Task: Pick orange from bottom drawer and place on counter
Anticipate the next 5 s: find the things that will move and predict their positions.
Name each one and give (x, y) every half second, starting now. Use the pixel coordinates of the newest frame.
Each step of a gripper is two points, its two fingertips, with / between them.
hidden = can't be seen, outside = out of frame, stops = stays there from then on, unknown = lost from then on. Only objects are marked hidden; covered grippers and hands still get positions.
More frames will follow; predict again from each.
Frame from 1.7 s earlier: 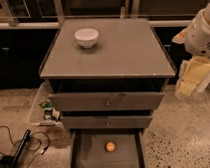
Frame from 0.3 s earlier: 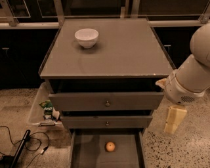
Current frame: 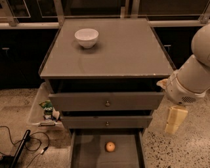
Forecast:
robot gripper: (169, 135)/(157, 84) (158, 146)/(151, 102) (151, 152)/(147, 110) (146, 154)/(144, 115) (139, 156)/(141, 121) (135, 160)/(137, 126) (132, 162)/(135, 130) (128, 164)/(132, 133) (125, 163)/(129, 133) (121, 163)/(127, 133) (119, 163)/(125, 133)

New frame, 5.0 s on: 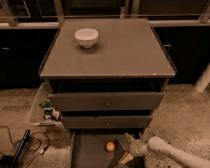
orange: (110, 147) (110, 147) (110, 147) (110, 147) (110, 147) (110, 147) (110, 147) (110, 146) (110, 146) (111, 145) (114, 141)
robot gripper: (119, 163)/(125, 133) (116, 162)/(122, 134) (114, 161)/(120, 134) (112, 160)/(118, 133) (111, 160)/(115, 133) (110, 158)/(113, 135) (109, 154)/(111, 138) (109, 151)/(110, 140) (109, 151)/(110, 140) (110, 150)/(111, 139) (113, 147)/(114, 135)

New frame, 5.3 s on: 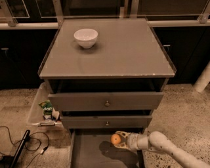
orange: (116, 139) (117, 138) (117, 137) (121, 133) (130, 123) (137, 115) (142, 108) (148, 90) (153, 71) (148, 56) (144, 55)
robot gripper: (115, 146)/(116, 132) (115, 145)/(116, 131) (116, 144)/(117, 130) (119, 141)/(120, 125) (128, 131)/(129, 115) (135, 124)/(137, 107) (139, 117)/(142, 100) (146, 99)/(149, 81) (150, 79)/(154, 60) (146, 66)/(149, 46) (142, 63)/(144, 44)

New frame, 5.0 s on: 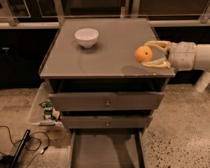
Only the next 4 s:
orange: (144, 55) (135, 51) (132, 50) (131, 49) (131, 50) (130, 52) (129, 53) (129, 53) (130, 55)
robot gripper: (142, 63)/(144, 44) (133, 58)/(136, 41) (130, 56)/(132, 41) (130, 55)/(131, 41) (130, 55)/(130, 41) (128, 57)/(128, 43) (128, 57)/(128, 44) (128, 59)/(128, 45) (130, 63)/(129, 47)

